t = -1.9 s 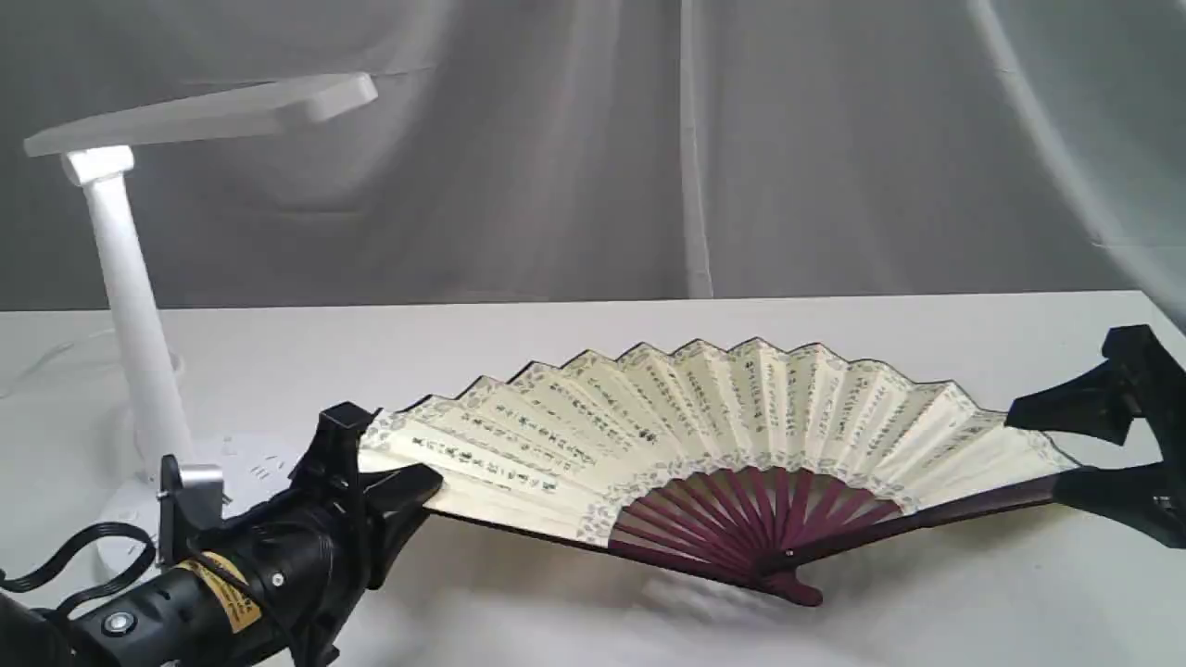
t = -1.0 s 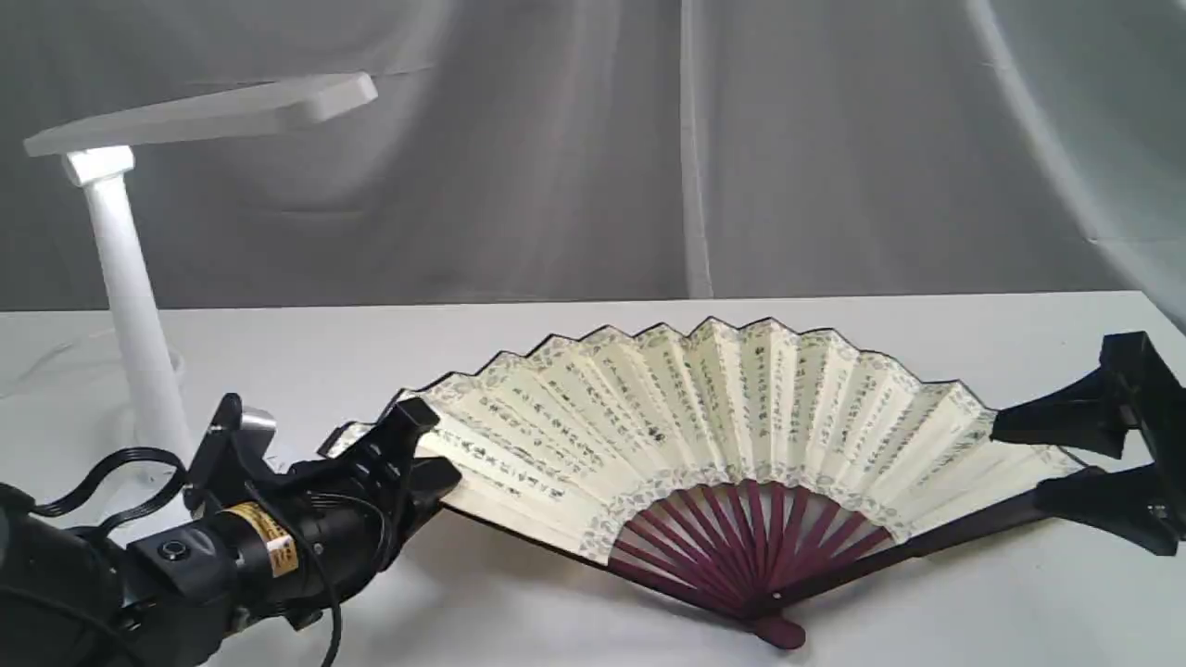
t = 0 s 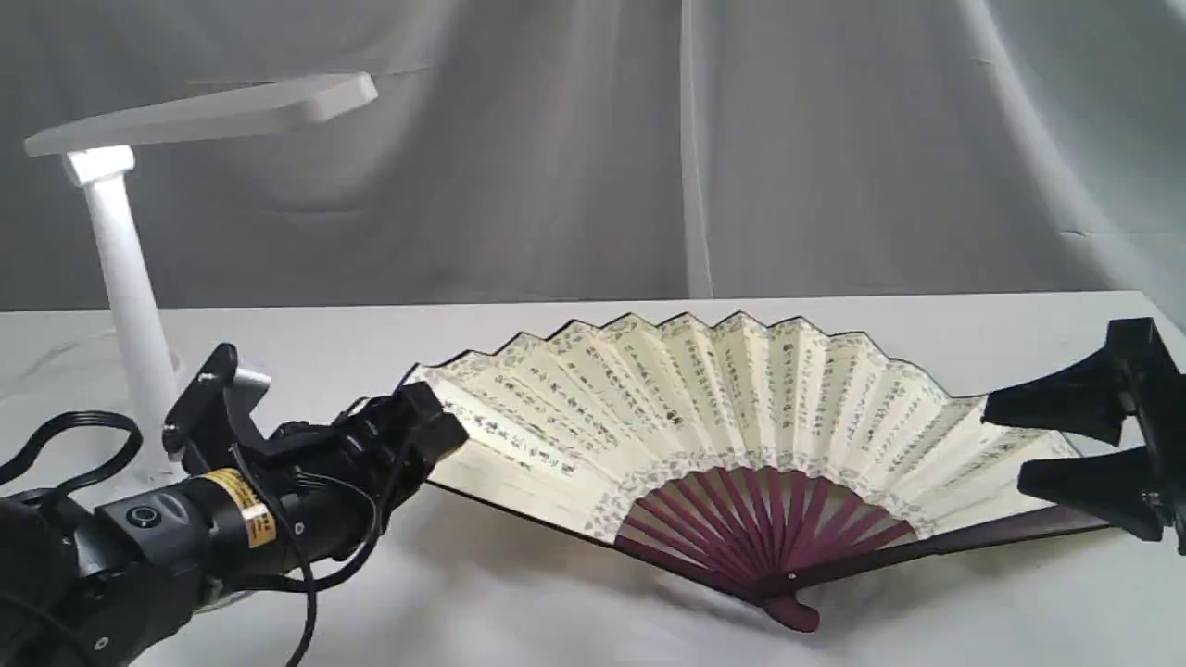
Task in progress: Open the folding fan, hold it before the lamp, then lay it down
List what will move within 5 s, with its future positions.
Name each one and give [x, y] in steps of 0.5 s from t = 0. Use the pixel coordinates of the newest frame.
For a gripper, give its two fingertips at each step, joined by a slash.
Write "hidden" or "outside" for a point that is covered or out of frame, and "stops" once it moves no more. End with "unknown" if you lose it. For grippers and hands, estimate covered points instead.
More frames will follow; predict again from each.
cream paper folding fan: [734, 452] [730, 482] stops
robot's left gripper: [418, 480]/[465, 431] [358, 552]/[414, 498] [274, 466]/[304, 458] [123, 477]/[132, 477] [124, 513]/[132, 514] [56, 539]/[65, 539] [3, 548]/[12, 547] outside outside outside outside
robot's right gripper: [982, 411]/[1014, 477] [981, 409]/[1012, 475] [990, 401]/[1009, 443] [1027, 425]/[1050, 444] [1091, 486]/[1125, 486] [1122, 504]/[1136, 504] outside outside outside outside outside

